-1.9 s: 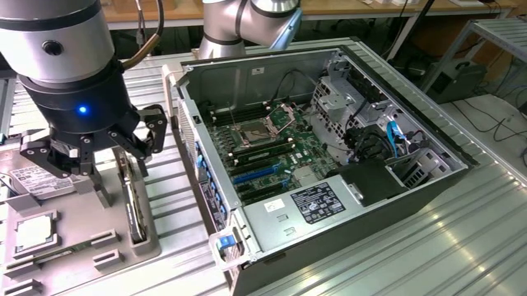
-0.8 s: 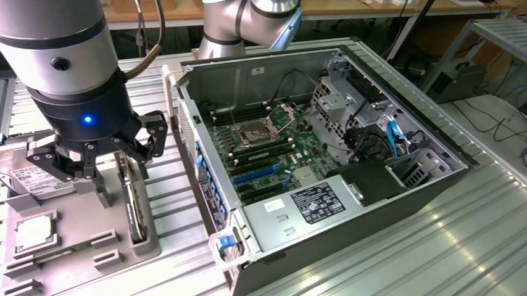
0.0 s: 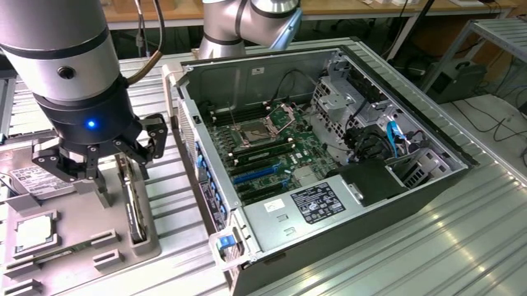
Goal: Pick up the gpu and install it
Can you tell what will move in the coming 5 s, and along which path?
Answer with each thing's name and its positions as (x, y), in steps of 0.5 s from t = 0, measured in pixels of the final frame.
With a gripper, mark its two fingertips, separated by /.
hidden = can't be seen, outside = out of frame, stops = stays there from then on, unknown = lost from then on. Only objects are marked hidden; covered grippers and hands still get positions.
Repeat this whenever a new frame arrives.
gripper: (144, 175)/(106, 187) (145, 177)/(107, 188) (145, 179)/(108, 190) (145, 182)/(109, 193) (146, 185)/(111, 196) (148, 188)/(113, 199) (148, 188)/(114, 198) (147, 190)/(114, 200) (148, 191)/(114, 201) (148, 194)/(115, 203) (149, 196)/(116, 205)

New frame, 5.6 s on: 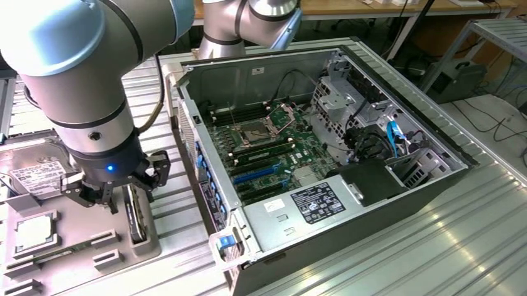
gripper: (150, 198)/(118, 208) (150, 200)/(119, 210) (151, 201)/(119, 211) (151, 201)/(119, 211) (147, 203)/(124, 210) (145, 204)/(126, 210) (142, 205)/(130, 209) (141, 205)/(130, 209) (141, 205)/(130, 209) (141, 205)/(130, 208) (140, 201)/(128, 204)

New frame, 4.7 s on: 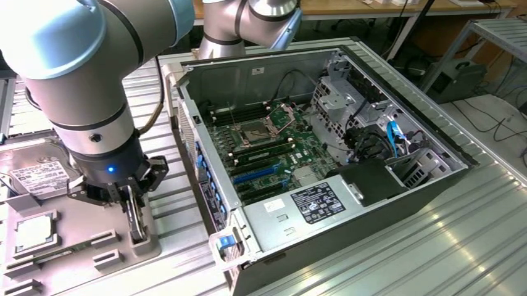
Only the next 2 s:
graphics card: (129, 192) (127, 188) (125, 185) (122, 181) (120, 178)
gripper: (141, 203)/(129, 207) (139, 199)/(127, 203) (137, 194)/(125, 198) (135, 190)/(123, 193) (134, 186)/(121, 190)

